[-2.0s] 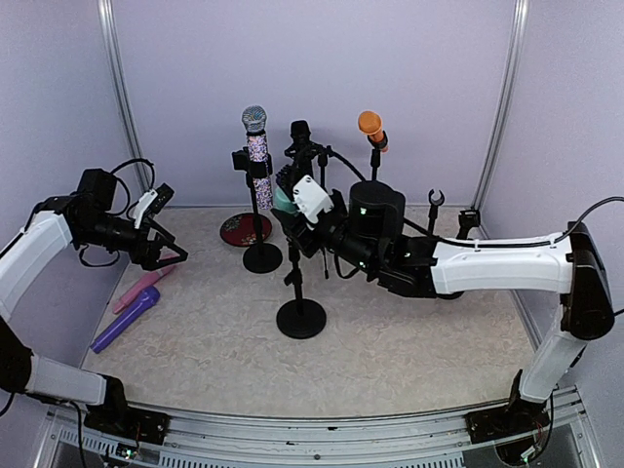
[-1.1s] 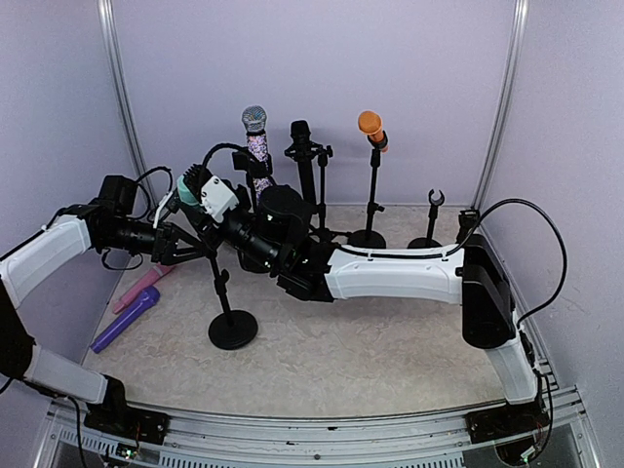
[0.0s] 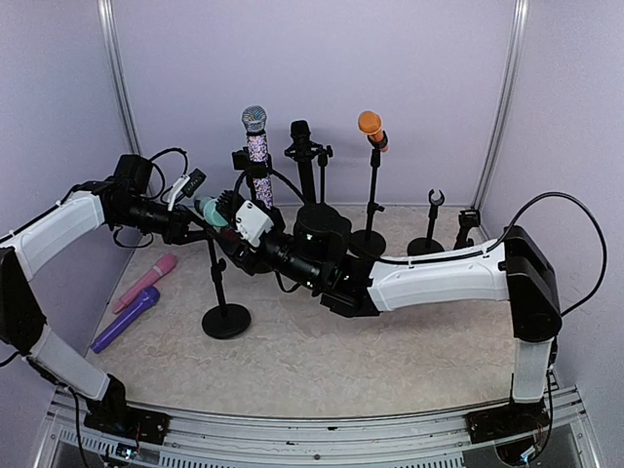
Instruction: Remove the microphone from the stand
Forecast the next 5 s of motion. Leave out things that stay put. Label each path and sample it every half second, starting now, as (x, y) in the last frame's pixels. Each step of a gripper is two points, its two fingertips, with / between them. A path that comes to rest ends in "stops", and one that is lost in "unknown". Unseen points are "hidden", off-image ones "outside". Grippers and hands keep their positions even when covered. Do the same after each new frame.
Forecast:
teal microphone: (210, 210) (217, 216) (212, 221) (210, 225) (214, 229) (227, 234) (252, 228) (282, 217) (284, 223) (247, 231) (211, 239)
short black round-base microphone stand: (219, 283) (211, 277) (206, 279) (203, 280) (200, 279) (200, 277) (201, 271) (216, 275) (246, 290) (249, 294) (252, 298)
robot's left gripper: (211, 231)/(213, 234) (208, 235)/(211, 238) (204, 243)/(207, 246) (203, 243)/(206, 247) (198, 242)/(202, 247) (202, 246)/(206, 251) (195, 236)/(200, 241) (203, 242)/(206, 246) (248, 255)/(251, 272) (202, 220)/(209, 258) (188, 204)/(191, 249)
robot's right gripper: (207, 232)/(226, 207) (223, 250)/(245, 213) (223, 238)/(251, 206) (195, 245)/(223, 222) (210, 248)/(224, 240) (223, 257)/(238, 248) (253, 257)/(269, 247) (289, 256)/(305, 246) (303, 244)/(321, 235) (287, 234)/(304, 224) (223, 259)/(237, 247)

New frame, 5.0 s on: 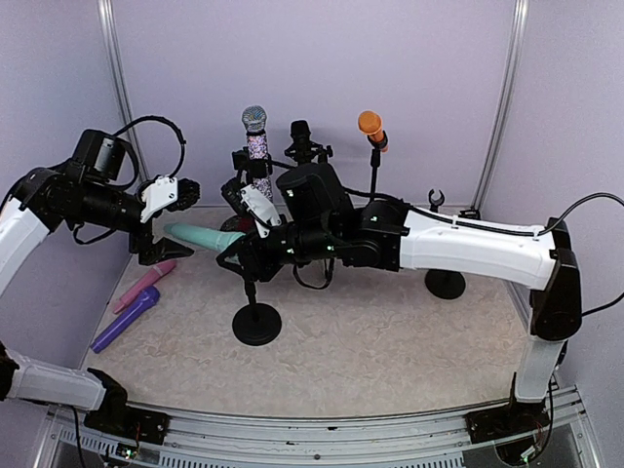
teal microphone: (210, 239) (195, 260) (187, 260) (159, 264) (146, 308) (146, 322) stops
short black round-base microphone stand: (253, 298) (253, 298) (253, 298) (253, 298) (253, 298) (253, 298) (253, 298) (253, 298) (261, 295) (335, 279) (407, 266)
robot's left gripper: (189, 208)/(191, 253) (188, 259)/(186, 274) (191, 261)/(187, 288) (164, 262)/(165, 277) (147, 328)/(150, 339) (141, 315)/(151, 339) (148, 269)/(162, 298) (144, 239)/(162, 267) (143, 236)/(161, 264) (141, 229)/(159, 257) (141, 229)/(160, 257)
robot's right gripper: (220, 261)/(234, 249) (197, 277)/(208, 265) (192, 275)/(203, 262) (216, 257)/(243, 231) (234, 239)/(267, 216) (237, 263)/(266, 241) (247, 283)/(279, 257) (237, 275)/(263, 253) (241, 267)/(247, 262) (328, 242)/(335, 237) (407, 229)/(414, 226)

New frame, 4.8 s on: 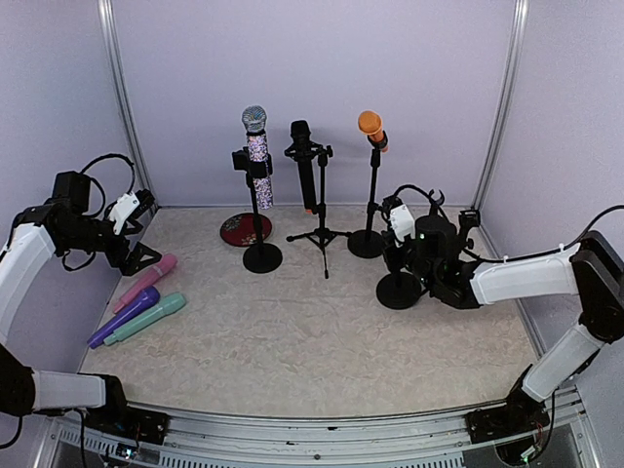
short black round-base microphone stand: (395, 268) (426, 262) (432, 259) (437, 257) (432, 258) (430, 262) (440, 263) stops
black microphone stand with blocky clamp: (454, 258) (460, 258) (465, 256) (470, 256) (474, 254) stops
robot's right gripper: (385, 232)/(392, 229) (420, 228)/(427, 225) (426, 225)/(433, 223) (441, 222)/(448, 220) (424, 215)/(431, 214) (437, 223)/(444, 223) (434, 207)/(470, 210) (403, 143)/(444, 137) (361, 154)/(396, 133) (355, 126)/(379, 111) (358, 130)/(373, 120)

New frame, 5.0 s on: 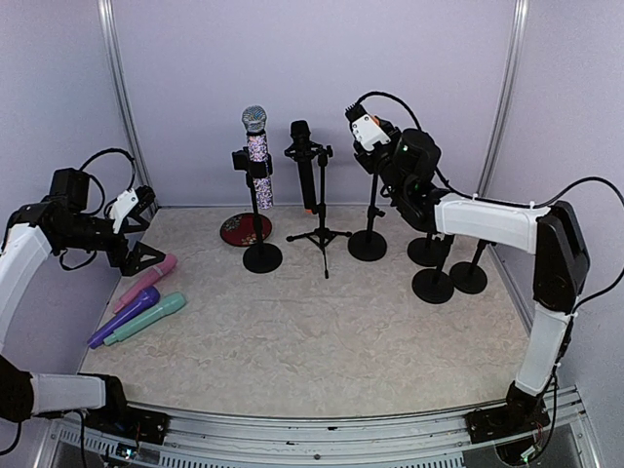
orange microphone: (375, 133) hidden (338, 175) (287, 182) (282, 186) (283, 189) (282, 189) (283, 191) (279, 196) (274, 201) (272, 201)
tall black round-base microphone stand: (371, 211) (375, 243) (348, 266) (298, 272) (285, 277) (283, 280) (283, 280) (286, 282) (285, 283) (283, 284) (282, 279)
robot's left gripper: (149, 226)/(163, 257) (153, 228)/(167, 259) (156, 235)/(169, 266) (163, 237)/(175, 265) (200, 243)/(209, 270) (247, 222)/(256, 239) (271, 224)/(278, 237) (282, 227)/(284, 231) (280, 231)/(282, 237) (278, 233)/(279, 239) (275, 231)/(276, 238)
robot's right gripper: (359, 130)/(374, 120) (356, 147)/(372, 134) (323, 171)/(341, 154) (264, 179)/(282, 161) (255, 189)/(286, 161) (253, 191)/(296, 155) (256, 186)/(279, 167) (260, 185)/(284, 166) (254, 211)/(288, 174) (258, 208)/(276, 186) (249, 201)/(269, 178)

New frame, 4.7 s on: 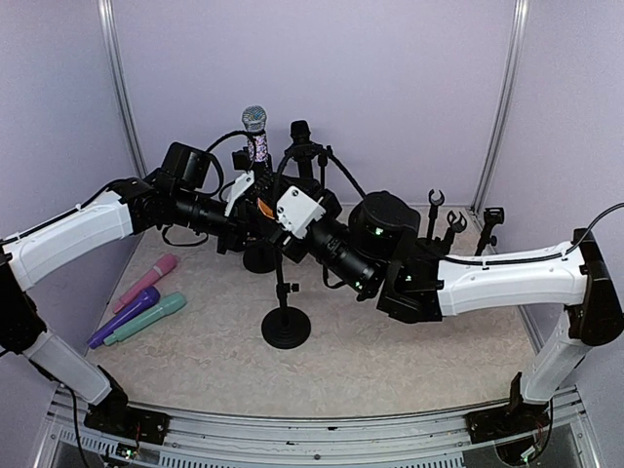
orange microphone: (272, 203) (273, 200) (275, 199) (279, 200) (285, 186) (298, 158) (274, 174) (231, 201) (208, 230) (185, 284) (164, 324)
tall black round-base microphone stand: (282, 285) (282, 276) (283, 270) (287, 269) (288, 265) (285, 257) stops
robot's left gripper: (277, 233)/(278, 239) (275, 230)/(276, 237) (278, 221)/(278, 228) (282, 219)/(283, 226) (284, 219)/(285, 226) (272, 205)/(279, 217) (222, 185)/(228, 224) (209, 216)/(206, 249) (211, 233)/(209, 248) (170, 302)/(172, 314) (148, 326)/(152, 341)
robot's right gripper: (252, 208)/(277, 178) (248, 202)/(268, 179) (252, 201)/(273, 178) (259, 203)/(279, 179) (257, 208)/(277, 182) (289, 127)/(330, 98) (262, 163)/(289, 142) (200, 215)/(218, 197) (192, 213)/(218, 189) (260, 192)/(298, 162) (327, 219)/(353, 210)

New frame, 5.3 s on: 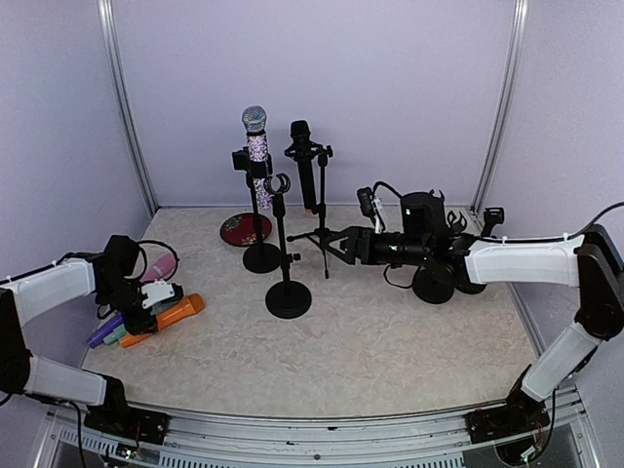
tall black round-base microphone stand: (285, 256) (285, 256) (285, 256) (285, 257) (286, 258) (288, 259) (287, 261) (285, 264) (278, 273) (278, 278) (279, 279)
robot's left gripper: (148, 310)/(155, 330) (166, 248)/(175, 274) (171, 253)/(178, 279) (171, 254)/(178, 279) (171, 254)/(178, 279) (209, 234)/(213, 259) (248, 218)/(252, 236) (264, 204)/(269, 222) (271, 205)/(274, 223) (270, 210)/(272, 228) (257, 205)/(258, 227)
robot's right gripper: (324, 243)/(341, 245) (297, 243)/(307, 252) (291, 249)/(297, 257) (295, 256)/(297, 261) (297, 258)/(298, 261) (298, 261)/(299, 263) (296, 265)/(298, 265) (293, 272)/(295, 271) (285, 286)/(287, 283) (284, 294)/(289, 283) (284, 266)/(311, 233)

